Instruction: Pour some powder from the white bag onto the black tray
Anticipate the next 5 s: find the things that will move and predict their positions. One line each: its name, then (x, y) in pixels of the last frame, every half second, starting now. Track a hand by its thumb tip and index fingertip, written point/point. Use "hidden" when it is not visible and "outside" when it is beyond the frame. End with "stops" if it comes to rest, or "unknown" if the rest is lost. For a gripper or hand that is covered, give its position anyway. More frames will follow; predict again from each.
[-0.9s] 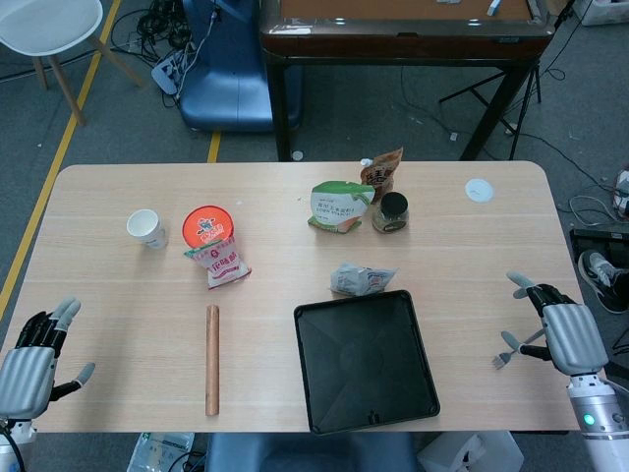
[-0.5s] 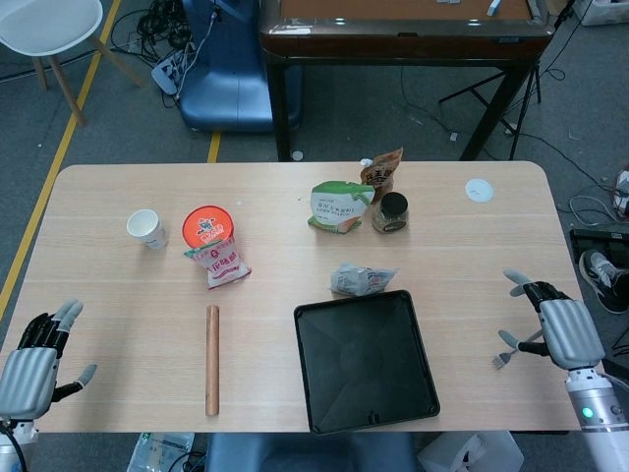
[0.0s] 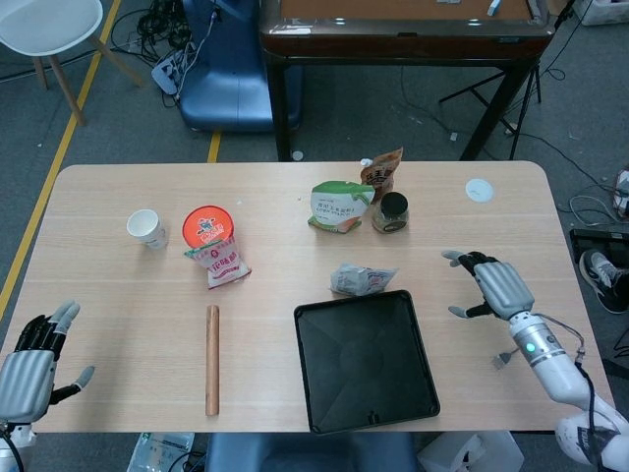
white powder bag: (361, 280) (361, 280) (361, 280) (359, 280) (359, 270) (369, 277) (382, 295) (383, 301) (378, 296) (378, 294) (381, 292)
right robot hand: (450, 308)/(442, 254) (406, 298)/(398, 243) (375, 296)/(367, 245) (362, 299)/(354, 260) (365, 286)/(357, 256) (380, 287)/(365, 260) (386, 299)/(369, 277) (385, 303)/(363, 286) (381, 300)/(359, 285) (381, 298)/(359, 282) (383, 296)/(362, 280)

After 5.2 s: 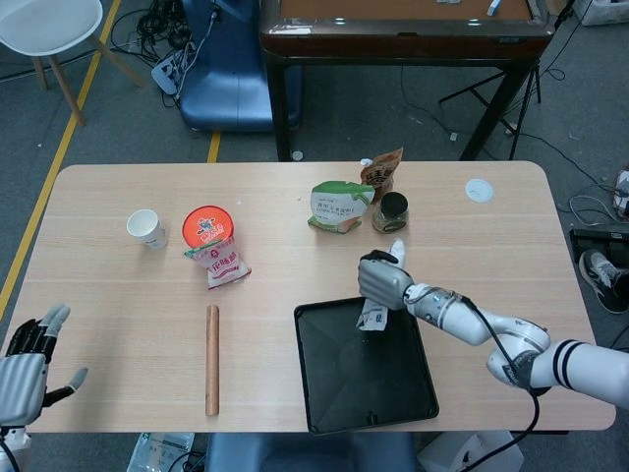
white powder bag: (381, 290) (386, 291) (377, 286) (367, 268) (362, 261) (354, 268) (349, 274) (349, 280) (354, 288) stops
left robot hand: (85, 369)/(69, 308) (89, 368)/(73, 307) (95, 366)/(80, 305) (94, 367)/(80, 305) (93, 369)/(78, 307) (95, 369)/(80, 307) (97, 369)/(83, 307) (99, 369)/(86, 307) (100, 369)/(87, 307) (102, 365)/(88, 303) (101, 360)/(87, 298)
right robot hand: (384, 294)/(363, 278) (390, 297)/(371, 273) (390, 292)/(375, 264) (379, 287)/(369, 253) (367, 285)/(364, 252) (362, 290)/(357, 257) (361, 292)/(352, 260) (362, 295)/(353, 263) (365, 302)/(356, 265) (382, 309)/(371, 262) (444, 303)/(443, 272)

